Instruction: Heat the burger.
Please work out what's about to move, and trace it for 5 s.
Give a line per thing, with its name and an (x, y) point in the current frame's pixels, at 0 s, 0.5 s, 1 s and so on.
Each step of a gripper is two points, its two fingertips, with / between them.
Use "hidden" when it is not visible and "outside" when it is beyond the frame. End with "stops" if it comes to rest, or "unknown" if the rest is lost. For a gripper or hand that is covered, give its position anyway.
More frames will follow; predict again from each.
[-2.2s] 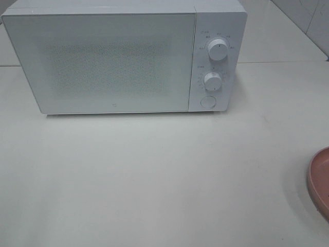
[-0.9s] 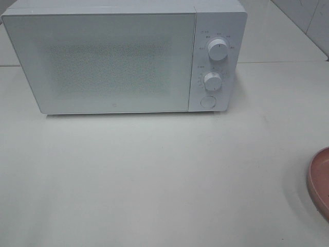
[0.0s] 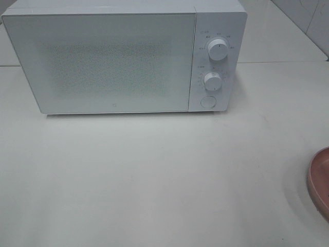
black robot gripper: outside (315, 58)/(319, 55) (292, 69)/(296, 65) (264, 82)/(269, 79) (244, 92)/(248, 90) (224, 102)/(228, 102) (216, 106)/(220, 106) (222, 109)/(225, 110) (232, 114)/(233, 118) (231, 114)/(232, 118) (223, 111)/(224, 115)

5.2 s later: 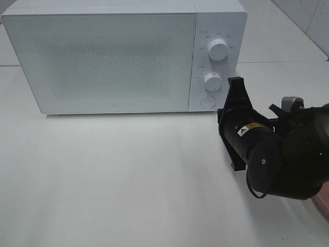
white microwave door: (105, 63) (105, 63) (105, 63) (105, 63) (105, 63) (105, 63) (105, 63) (94, 87) (59, 115) (43, 124) (34, 129)
black robot gripper: (220, 110)/(221, 114) (214, 107)/(215, 111) (209, 104)/(209, 108) (206, 102)/(207, 105) (208, 101)/(209, 104) (206, 100)/(206, 103) (205, 98)/(206, 102) (205, 98)/(205, 102) (205, 98)/(206, 101) (203, 99)/(204, 103) (201, 101)/(202, 104)

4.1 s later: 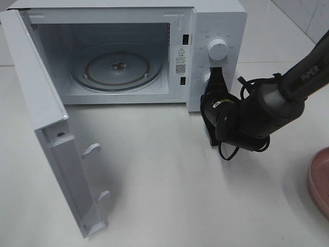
white microwave door: (50, 121) (41, 125) (32, 130) stops
black robot gripper: (205, 98)/(206, 101) (203, 99)/(204, 103) (200, 101)/(202, 104) (199, 128)/(204, 130) (227, 145)/(236, 143) (262, 156)/(282, 151) (292, 179)/(312, 173) (306, 192)/(325, 186) (298, 201)/(320, 195) (289, 209)/(316, 201) (302, 205)/(318, 199)

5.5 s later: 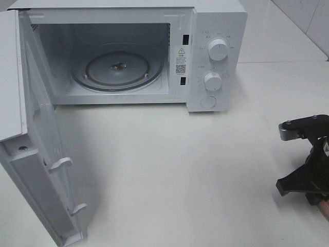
pink plate: (328, 185) (328, 175) hidden hidden (327, 154) (317, 148) (298, 144) (278, 146) (258, 152) (231, 146) (206, 143)
burger: hidden hidden hidden hidden hidden hidden (301, 124) (281, 126) (249, 129) (218, 123) (192, 120)
black robot gripper: (312, 202)/(320, 198) (321, 198)/(327, 194) (326, 186)/(328, 182) (323, 189)/(327, 183) (316, 193)/(319, 185) (305, 191)/(307, 183) (295, 188)/(297, 181) (285, 189)/(286, 181) (267, 193)/(268, 184) (248, 184)/(248, 176) (232, 179)/(233, 171)

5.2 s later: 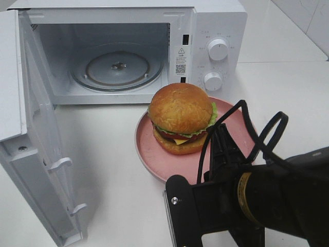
pink plate: (196, 142) (189, 133) (181, 128) (174, 129) (166, 117) (150, 103) (135, 92) (123, 82) (120, 74) (115, 68) (110, 63)
burger: (181, 118) (172, 112) (163, 108) (158, 108) (151, 97) (136, 82) (122, 73) (112, 63) (111, 56) (107, 51) (101, 47)
black robot gripper: (226, 177)/(227, 169) (221, 164)/(222, 156) (216, 156)/(217, 148) (212, 155)/(213, 147) (202, 143)/(203, 135) (181, 127)/(182, 120) (161, 114)/(162, 107) (146, 102)/(147, 95) (136, 93)/(137, 87) (128, 86)/(129, 80) (122, 82)/(123, 76)

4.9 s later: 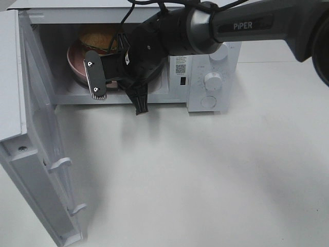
pink plate: (109, 63) (113, 66) (117, 65) stops
burger: (101, 47) (104, 48) (109, 48) stops
black robot gripper: (121, 81)/(122, 75) (122, 84)/(123, 78) (124, 84)/(124, 76) (122, 90)/(122, 69) (123, 95)/(122, 63) (133, 103)/(134, 66) (145, 113)/(149, 74) (161, 123)/(171, 83) (196, 140)/(212, 100) (253, 161)/(270, 125) (302, 172)/(321, 145)

